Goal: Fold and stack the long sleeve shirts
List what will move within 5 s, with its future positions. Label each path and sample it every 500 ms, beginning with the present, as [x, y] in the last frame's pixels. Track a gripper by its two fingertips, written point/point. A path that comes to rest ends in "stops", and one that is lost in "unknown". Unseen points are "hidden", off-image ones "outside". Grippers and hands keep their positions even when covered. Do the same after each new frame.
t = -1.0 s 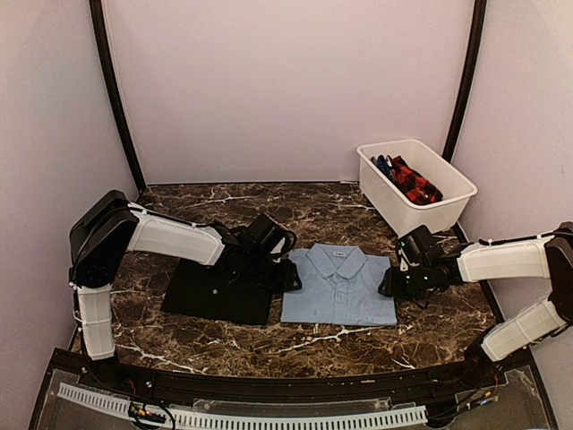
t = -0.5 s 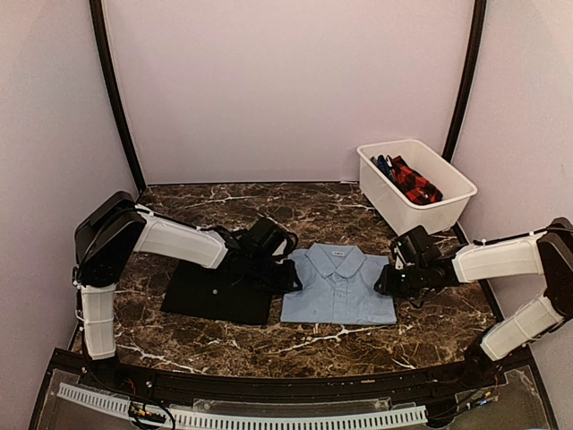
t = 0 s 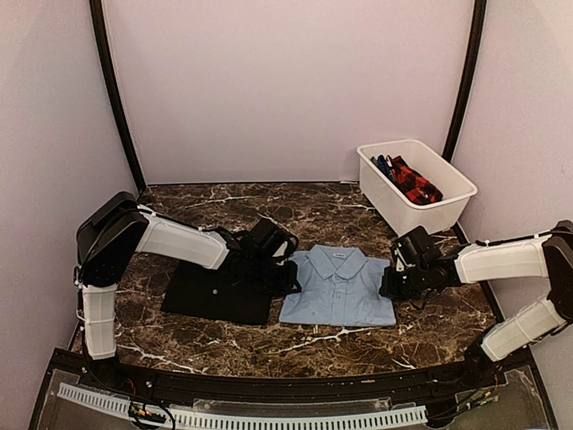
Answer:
folded light blue shirt: [338, 287] [331, 276] [283, 264] [231, 263] [219, 273] stops
robot's left gripper: [299, 291]/[300, 291] [296, 277]/[297, 277] [246, 251]/[247, 251] [190, 247]/[191, 247] [184, 265]/[185, 265] [174, 272]/[185, 268] [166, 268]/[182, 261] [196, 244]/[223, 235] [264, 269]/[293, 266] [279, 275]/[307, 271] [276, 271]/[304, 266]
robot's right gripper: [380, 291]/[381, 291] [371, 270]/[371, 270] [327, 256]/[327, 256] [266, 259]/[266, 259] [261, 277]/[261, 277] [264, 281]/[275, 285] [274, 279]/[293, 284] [292, 234]/[326, 240] [330, 214]/[363, 223] [352, 216]/[384, 225] [353, 220]/[385, 230]

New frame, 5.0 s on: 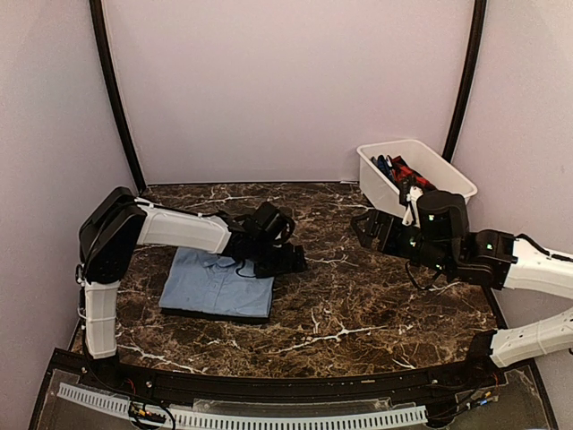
folded light blue shirt: [220, 277] [198, 280] [159, 296] [148, 299] [136, 301] stops
folded black shirt: [221, 284] [199, 287] [160, 303] [148, 305] [137, 307] stops
robot's left gripper: [277, 271]/[305, 266] [251, 269]/[277, 261] [212, 287]/[239, 278] [189, 296]/[215, 285] [188, 294]/[215, 283] [224, 250]/[253, 241] [242, 224]/[270, 218] [242, 219]/[270, 215] stops
robot's right gripper: [353, 220]/[385, 229] [353, 222]/[385, 231] [351, 231]/[383, 239] [351, 236]/[383, 243] [351, 236]/[383, 244] [351, 234]/[383, 241] [361, 222]/[393, 230] [365, 216]/[399, 224] stops

